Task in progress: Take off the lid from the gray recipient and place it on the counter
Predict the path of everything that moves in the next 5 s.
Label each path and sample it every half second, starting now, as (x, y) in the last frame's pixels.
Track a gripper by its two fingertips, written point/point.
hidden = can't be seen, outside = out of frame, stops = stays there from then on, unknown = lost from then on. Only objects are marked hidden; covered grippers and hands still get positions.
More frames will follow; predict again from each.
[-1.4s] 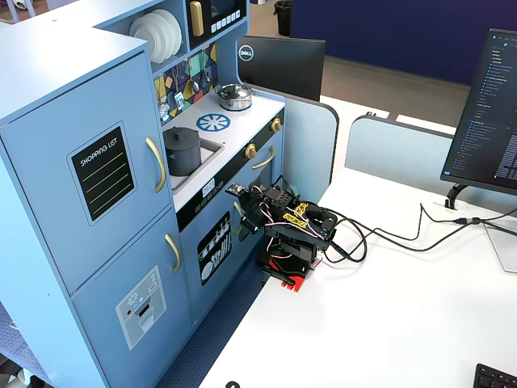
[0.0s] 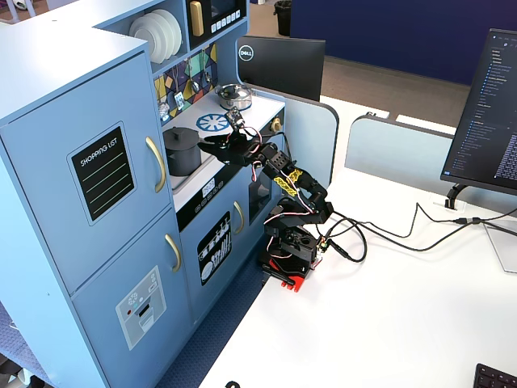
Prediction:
gray pot lid: (181, 138) (181, 138) (181, 138) (181, 138) (180, 132) (190, 109) (224, 112) (229, 124) (229, 130) stops
black robot gripper: (197, 145)/(200, 141) (180, 136)/(193, 128) (172, 139)/(184, 130) (170, 139)/(176, 133) (169, 130)/(174, 126) (185, 106)/(189, 103) (219, 108)/(224, 106) (224, 121)/(229, 119) (225, 128)/(229, 125) (216, 130)/(230, 125) (215, 121)/(235, 116)

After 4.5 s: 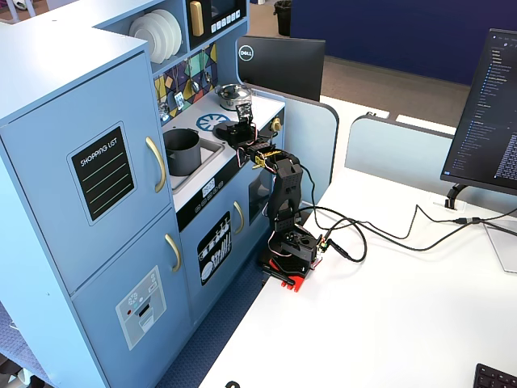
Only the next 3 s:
black robot gripper: (216, 130)/(230, 125) (215, 121)/(235, 116) (225, 167)/(237, 163) (235, 213)/(239, 209) (242, 240)/(240, 237) stops

